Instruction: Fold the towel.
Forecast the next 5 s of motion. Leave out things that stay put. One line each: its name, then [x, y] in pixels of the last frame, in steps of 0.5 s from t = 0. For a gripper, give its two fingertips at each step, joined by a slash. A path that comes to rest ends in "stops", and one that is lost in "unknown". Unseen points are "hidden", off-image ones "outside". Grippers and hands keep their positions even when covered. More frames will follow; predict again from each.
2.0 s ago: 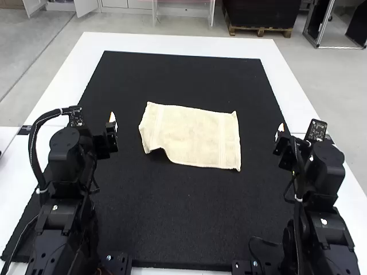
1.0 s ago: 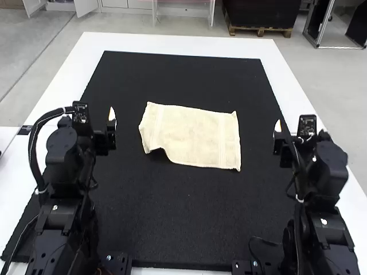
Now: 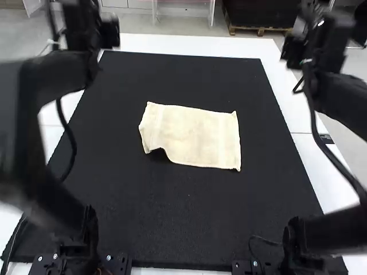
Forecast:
robot's left gripper: [86, 18]/[114, 18] [110, 85]/[132, 85] [124, 100]/[145, 101] [129, 106]/[148, 109] [134, 106]/[152, 110] [135, 107]/[153, 110] [136, 109]/[154, 112] [146, 110]/[146, 110] [144, 100]/[144, 100] [144, 102]/[144, 102] [139, 99]/[139, 99]
robot's right gripper: [289, 35]/[319, 35] [267, 86]/[291, 86] [243, 101]/[263, 100] [232, 111]/[251, 109] [229, 117]/[247, 115] [227, 117]/[245, 115] [227, 119]/[243, 118] [237, 119]/[237, 119] [236, 115]/[236, 115] [242, 106]/[242, 106] [243, 108]/[243, 108]

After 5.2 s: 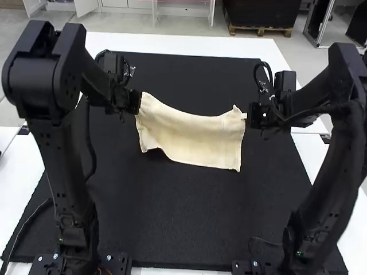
cream towel: [192, 136] [192, 141] [190, 147] [189, 149] [188, 148] [188, 148] [188, 148] [187, 148] [194, 140] [188, 141] [179, 141]
robot's left gripper: [138, 101]/[138, 101] [136, 112]/[136, 112] [135, 126]/[135, 126] [122, 127]/[143, 131] [105, 109]/[128, 110] [104, 100]/[127, 99] [102, 96]/[126, 94] [102, 93]/[126, 91] [102, 103]/[126, 100] [101, 103]/[125, 100] [100, 108]/[124, 105]
robot's right gripper: [243, 112]/[243, 112] [243, 123]/[243, 123] [242, 143]/[242, 143] [235, 149]/[251, 148] [236, 147]/[253, 145] [231, 148]/[248, 146] [228, 154]/[244, 151] [233, 152]/[233, 152] [242, 125]/[242, 125] [222, 120]/[222, 120] [194, 121]/[194, 121]

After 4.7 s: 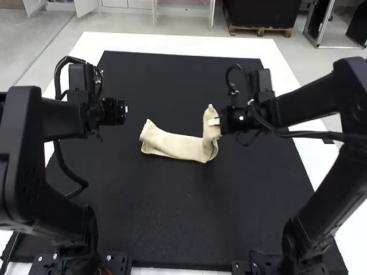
cream towel: [185, 142] [175, 141] [172, 139] [168, 137] stops
robot's right gripper: [210, 119]/[210, 119] [185, 121]/[185, 121] [170, 121]/[170, 121] [164, 116]/[164, 116] [153, 105]/[164, 104] [172, 76]/[172, 76] [163, 98]/[175, 95] [158, 112]/[172, 106] [155, 118]/[168, 112] [160, 112]/[160, 112] [160, 118]/[160, 118]

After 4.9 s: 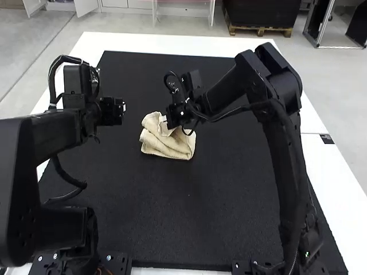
robot's left gripper: [98, 106]/[123, 103] [98, 106]/[123, 103] [98, 105]/[123, 103] [98, 105]/[123, 103] [98, 105]/[123, 103] [98, 105]/[123, 103] [98, 105]/[123, 103] [98, 105]/[123, 102] [98, 104]/[123, 101] [97, 102]/[122, 98] [93, 73]/[120, 68]
robot's right gripper: [160, 116]/[160, 116] [158, 111]/[158, 111] [153, 112]/[153, 112] [149, 121]/[149, 121] [142, 121]/[151, 114] [157, 87]/[157, 87] [160, 107]/[160, 107] [159, 121]/[159, 121] [153, 127]/[153, 127] [149, 136]/[149, 136] [161, 71]/[161, 71]

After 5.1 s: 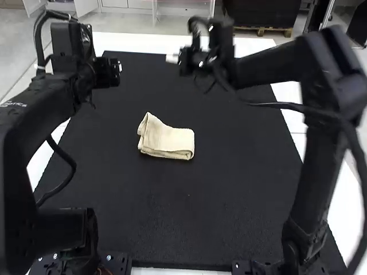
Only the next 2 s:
robot's left gripper: [92, 68]/[119, 63] [79, 17]/[110, 13] outside [29, 26]/[75, 24] [43, 31]/[87, 37]
robot's right gripper: [167, 53]/[167, 53] outside outside [304, 22]/[304, 22] [309, 29]/[353, 16]

